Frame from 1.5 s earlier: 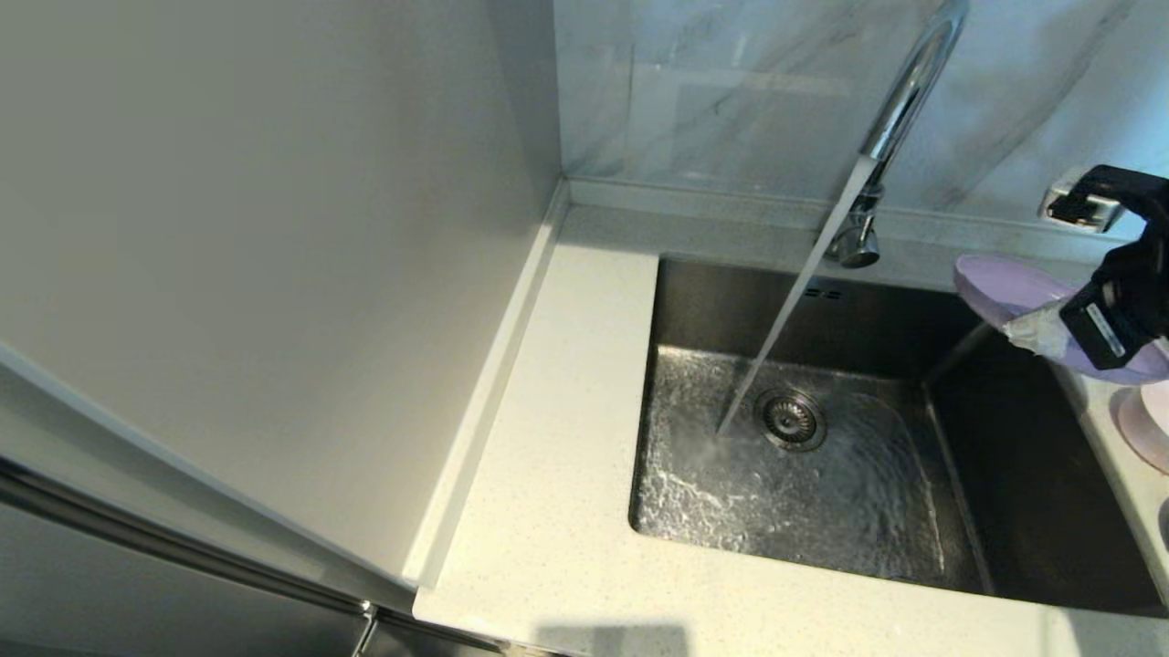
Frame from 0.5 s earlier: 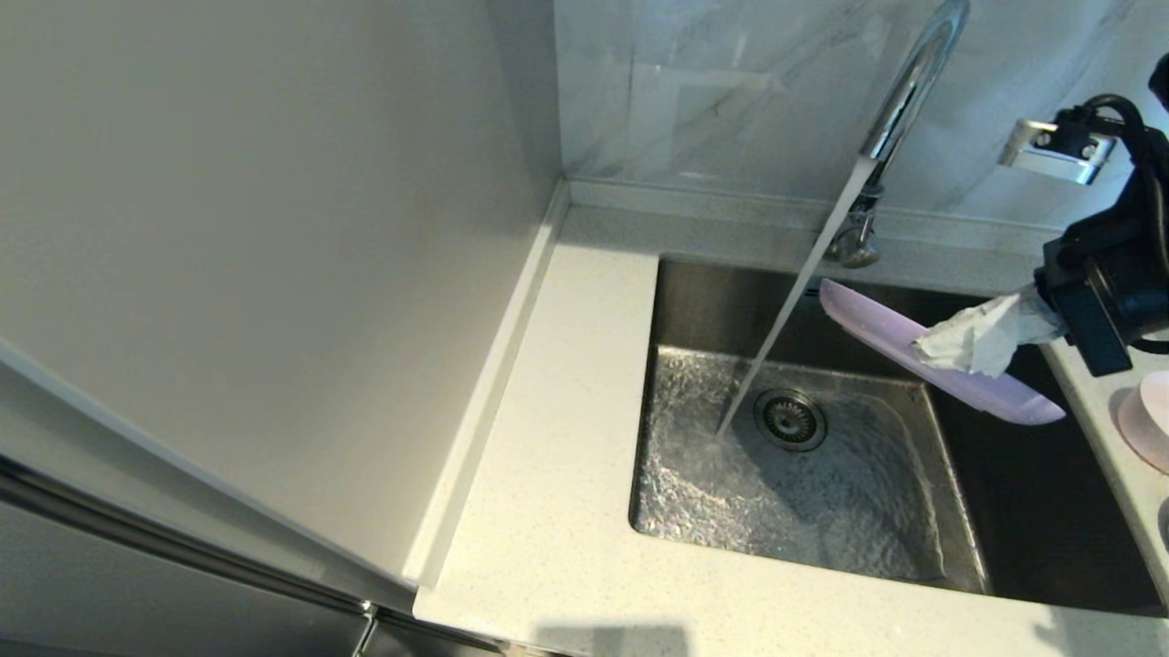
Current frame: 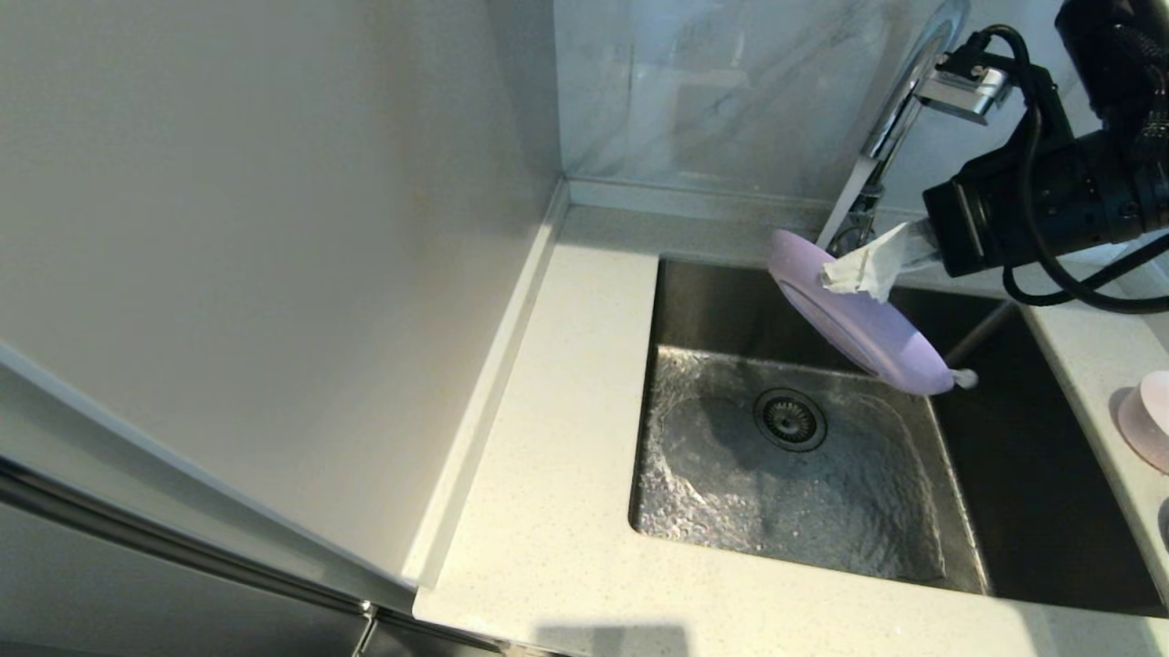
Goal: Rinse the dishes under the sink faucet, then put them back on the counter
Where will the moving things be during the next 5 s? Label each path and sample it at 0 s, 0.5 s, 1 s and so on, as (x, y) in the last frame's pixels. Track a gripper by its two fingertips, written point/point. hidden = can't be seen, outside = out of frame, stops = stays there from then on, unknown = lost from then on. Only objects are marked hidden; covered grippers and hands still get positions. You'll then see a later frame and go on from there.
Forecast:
purple plate: (860, 312) (885, 327) (910, 343) (903, 326) (892, 305) (893, 300) (928, 297) (958, 279) (950, 265) (942, 252) (925, 252)
robot's right gripper: (826, 285)/(828, 285) (820, 298)/(821, 298) (853, 316)/(855, 315) (913, 315)/(915, 316) (898, 212)/(899, 214) (895, 214)/(896, 216) (946, 197)/(946, 199) (1035, 182)/(1034, 184) (1077, 109)/(1074, 112) (1037, 149)/(1035, 152) (990, 168)/(988, 171)

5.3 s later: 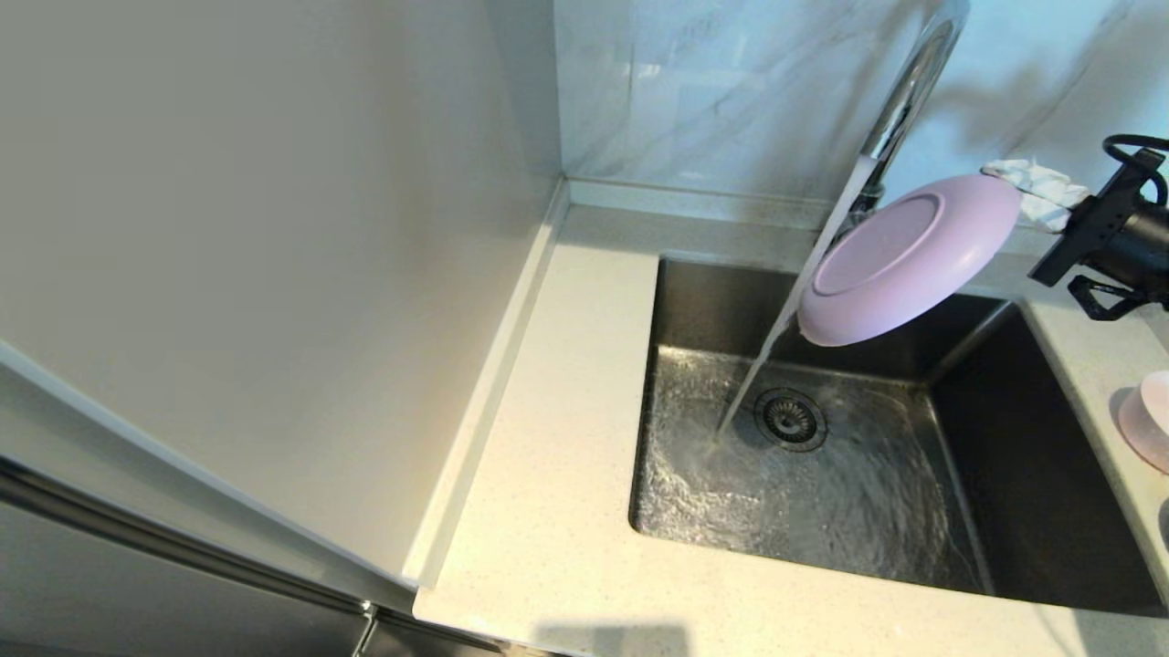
purple plate: (910, 261) (875, 269) (847, 281) (930, 268) (997, 233) (1057, 193) (1097, 232) (1089, 274) (1102, 266) (1111, 279) (1104, 294)
robot's right gripper: (973, 178)/(971, 180) (933, 186)/(932, 188) (899, 198)/(897, 200) (975, 194)/(974, 196) outside outside (1139, 162)/(1139, 165) (1070, 209)/(1071, 210) (1064, 244)/(1066, 243) (1078, 299)/(1080, 298) (1055, 310)/(1057, 309)

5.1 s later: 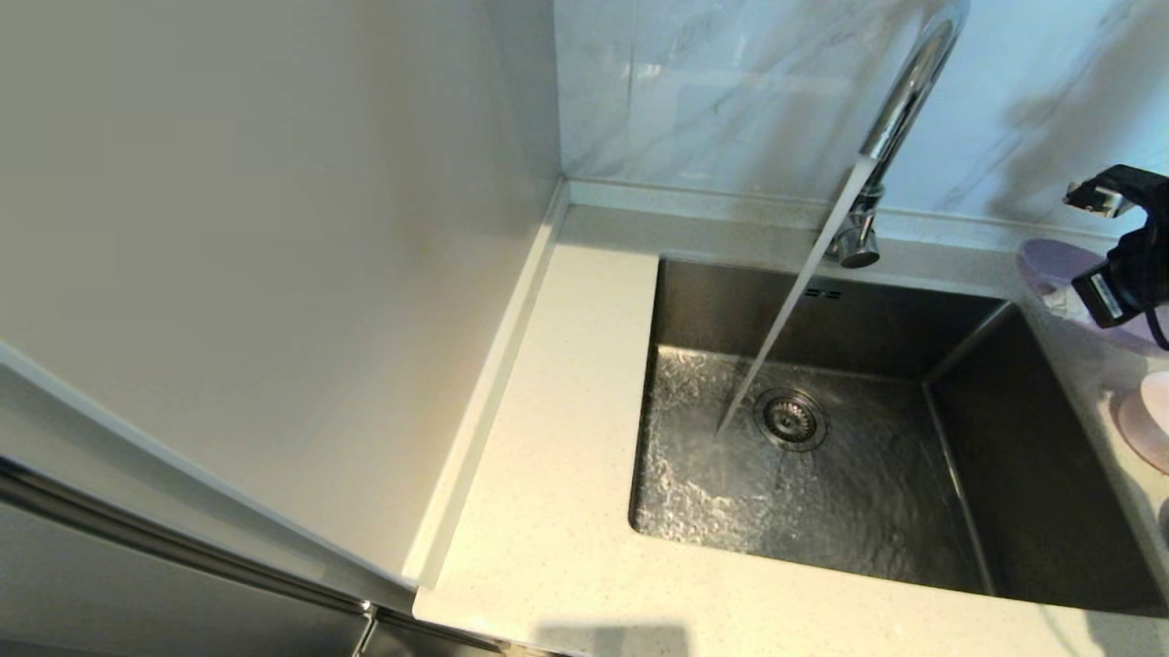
purple plate: (1103, 296) (1096, 309) (1091, 312) (1085, 310) stops
robot's right gripper: (1052, 307)/(1054, 306) (1037, 317)/(1039, 316) (1026, 317)/(1028, 316) (1020, 306)/(1021, 306) (997, 309)/(1048, 294) (1028, 307)/(1110, 291) (1126, 339)/outside outside (1161, 396)/outside (1140, 426)/outside (1127, 438)/outside

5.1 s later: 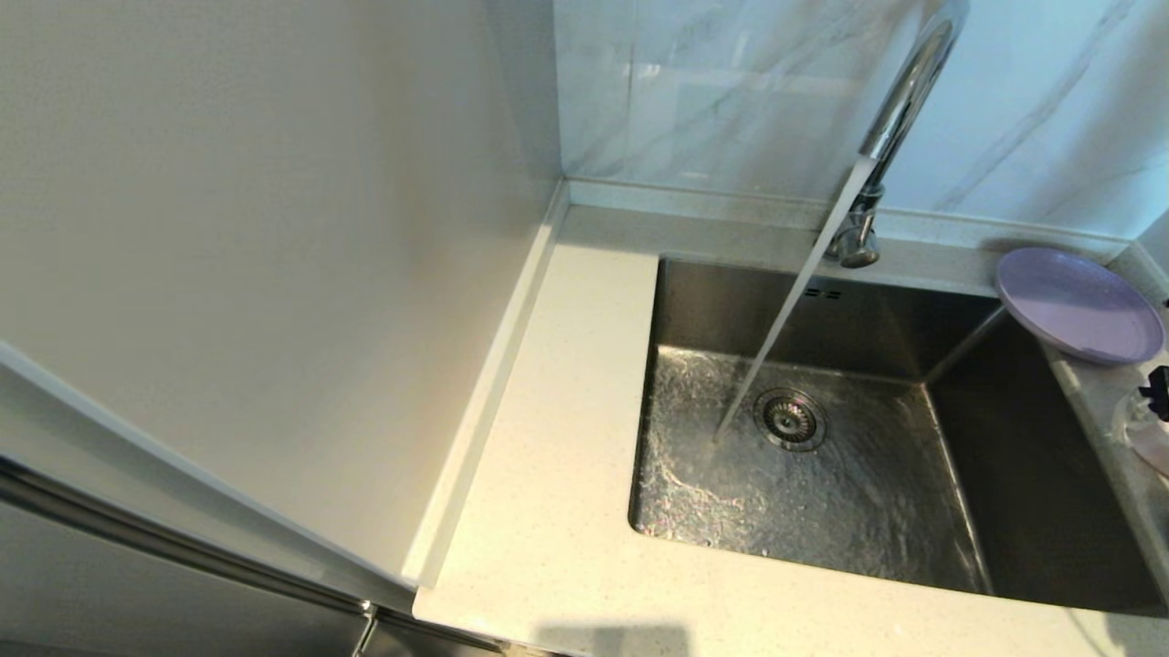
pale pink bowl: (1167, 425) (1167, 425) (1167, 425) (1167, 420) hidden (1160, 354) (1113, 351) (994, 342) (902, 322) (851, 292) (852, 292)
robot's right gripper: (1122, 440)/outside (1106, 425)/outside (1097, 423)/outside (1123, 417)/(1126, 418) (1140, 397)/(1143, 398) (1156, 355)/(1159, 356) (1057, 372)/(1058, 371) (982, 376)/(981, 374) (869, 369)/(869, 367) (818, 321)/(818, 320) (822, 322)/(823, 321)

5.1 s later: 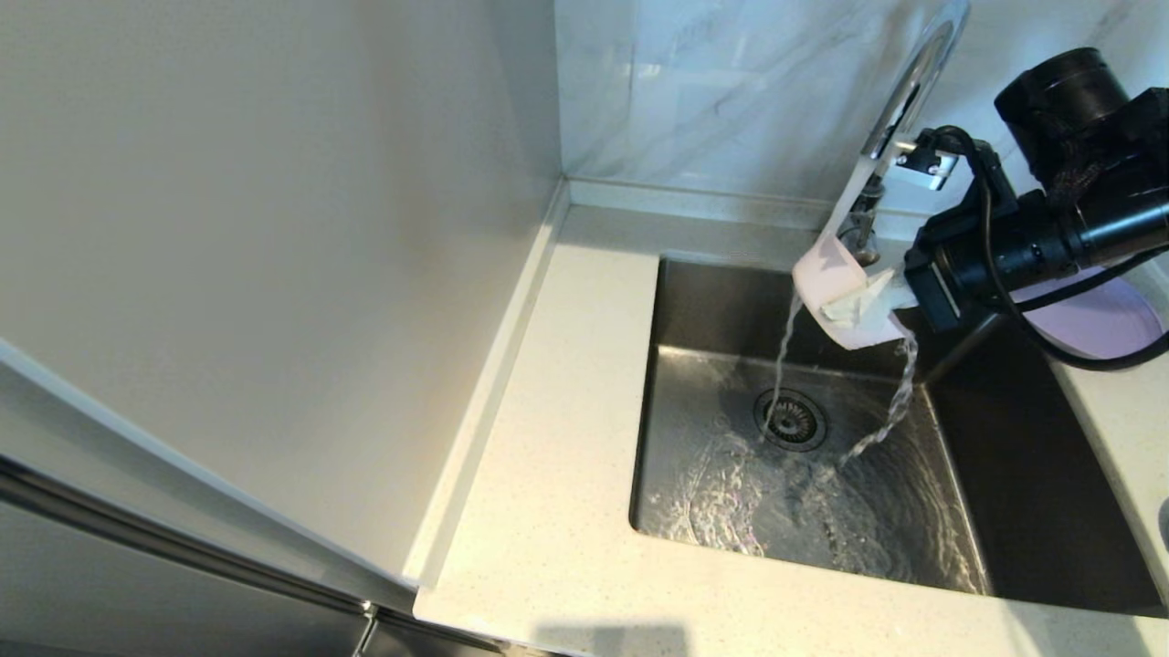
pale pink bowl: (853, 292) (964, 328) (983, 328) (965, 266) (936, 244) (909, 257) (881, 274) (857, 278) (858, 275) (864, 273) (870, 272)
robot's right gripper: (827, 320)/(828, 319) (934, 341)/(935, 341) (952, 319)/(953, 320) (952, 207)/(952, 210) (931, 176)/(930, 178) (914, 220)/(913, 223) (875, 234)/(875, 237) (849, 225)/(849, 228) (836, 227)/(836, 229) (869, 231)/(869, 234) (867, 224)/(867, 226)

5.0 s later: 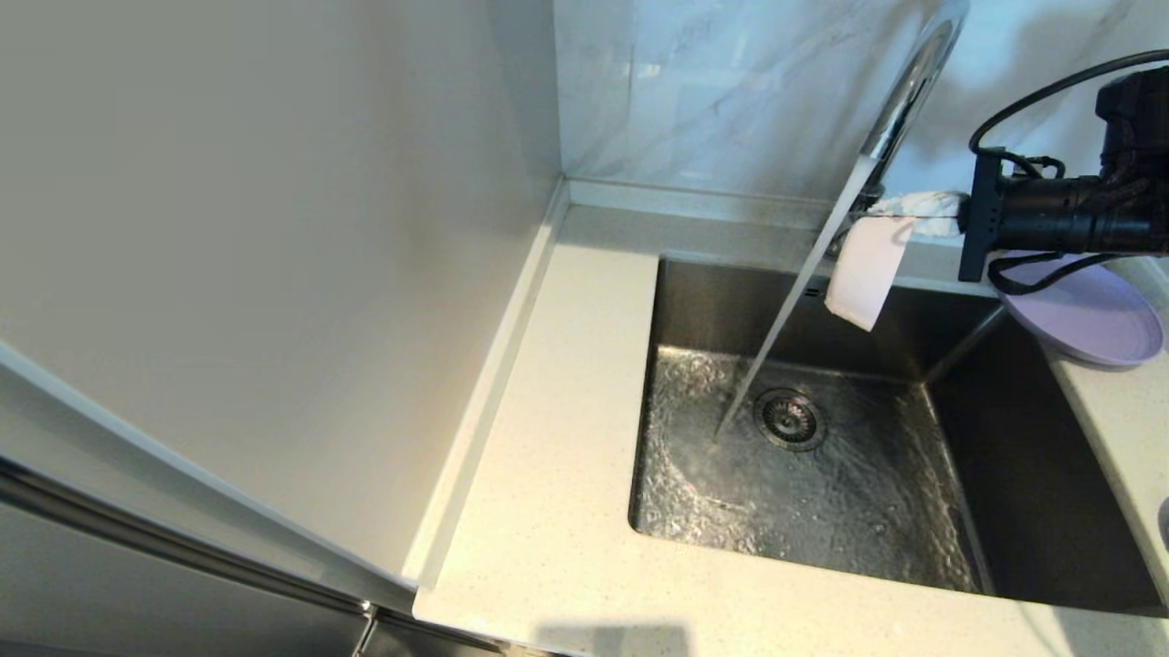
pale pink bowl: (870, 272) (852, 270) (907, 270) (1045, 220) (1095, 180) (1110, 154) (1129, 125) (1125, 150) (1167, 136) (1167, 318) (1167, 414)
robot's right gripper: (867, 224)/(867, 226) (844, 222)/(844, 225) (891, 238)/(891, 240) (1069, 138)/(1068, 141) (1060, 182)/(1059, 185) outside (1150, 66)/(1148, 70) outside outside (1126, 306)/(1129, 307) (1137, 457)/(1139, 456)

